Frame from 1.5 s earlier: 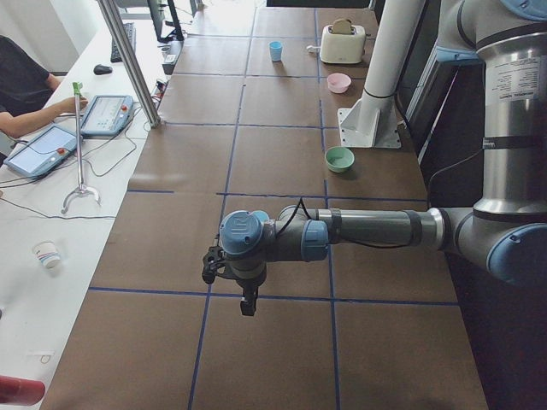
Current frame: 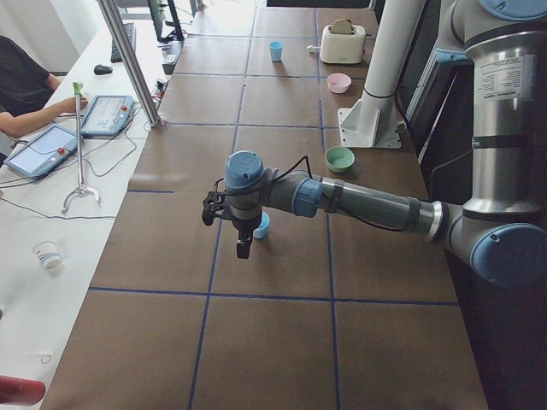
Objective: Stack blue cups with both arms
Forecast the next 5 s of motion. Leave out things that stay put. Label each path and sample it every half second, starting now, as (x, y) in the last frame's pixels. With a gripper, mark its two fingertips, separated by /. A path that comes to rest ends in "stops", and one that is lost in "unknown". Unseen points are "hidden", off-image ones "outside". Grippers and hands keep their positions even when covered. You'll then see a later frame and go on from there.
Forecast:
light blue cup: (260, 224) (260, 224) (260, 224) (260, 224) (260, 218) (260, 204) (261, 168) (262, 134) (269, 125) (274, 117) (275, 115)
left gripper: (243, 257)/(244, 251) (248, 253)/(249, 246) (253, 250)/(254, 240) (258, 246)/(259, 234) (258, 235)/(259, 225) (259, 215)/(260, 207) (262, 176)/(262, 169) (265, 140)/(265, 134) (272, 130)/(271, 125) (276, 122)/(275, 118) (278, 120)/(277, 116)
right gripper: outside outside outside outside outside outside outside (266, 28)/(267, 25) (269, 35)/(269, 31) (270, 39)/(271, 35) (270, 39)/(271, 36)

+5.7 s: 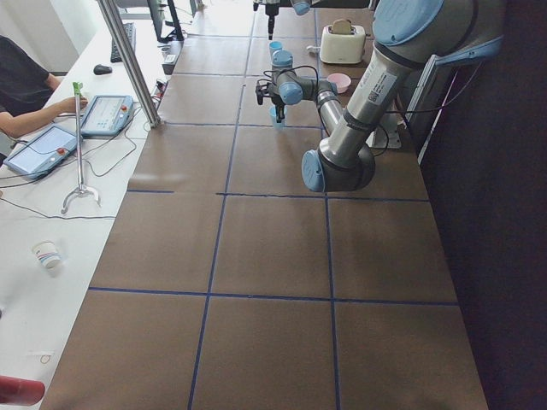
light blue cup: (275, 51) (275, 51) hidden hidden hidden hidden (273, 45) (274, 61) (276, 77) (277, 89) (279, 98)
left gripper: (280, 122)/(279, 118) (282, 124)/(280, 119) (277, 116)/(276, 112) (271, 113)/(270, 109) (261, 128)/(261, 124) (251, 143)/(251, 139) (241, 164)/(242, 160) (231, 207)/(234, 203) (222, 250)/(225, 247) (219, 264)/(223, 261) (218, 266)/(222, 264)
right gripper: (270, 39)/(271, 36) (270, 39)/(271, 36) (273, 43)/(273, 39) (275, 45)/(275, 41) (274, 42)/(274, 39) (273, 40)/(273, 37) (273, 41)/(273, 38) (275, 56)/(275, 54) (277, 72)/(276, 69) (279, 84)/(278, 81) (280, 94)/(280, 91)

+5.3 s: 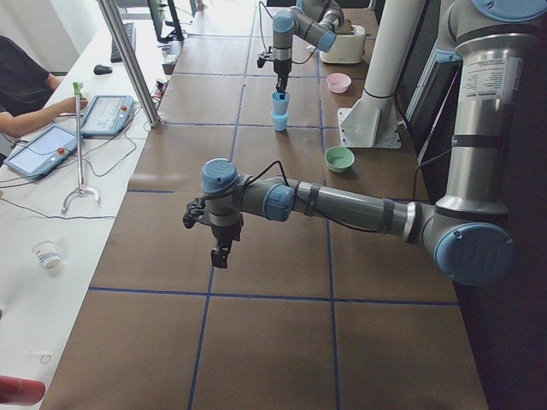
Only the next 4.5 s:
light blue cup: (280, 103) (280, 113) stops
left gripper: (218, 267)/(222, 265) (217, 268)/(221, 265) (217, 279)/(221, 277) (217, 298)/(222, 294) (220, 313)/(224, 310) (229, 322)/(232, 318) (231, 323)/(234, 319) stops
right gripper: (281, 99)/(280, 96) (279, 97)/(278, 93) (274, 77)/(273, 73) (267, 46)/(267, 42) (265, 19)/(265, 15) outside outside outside outside outside

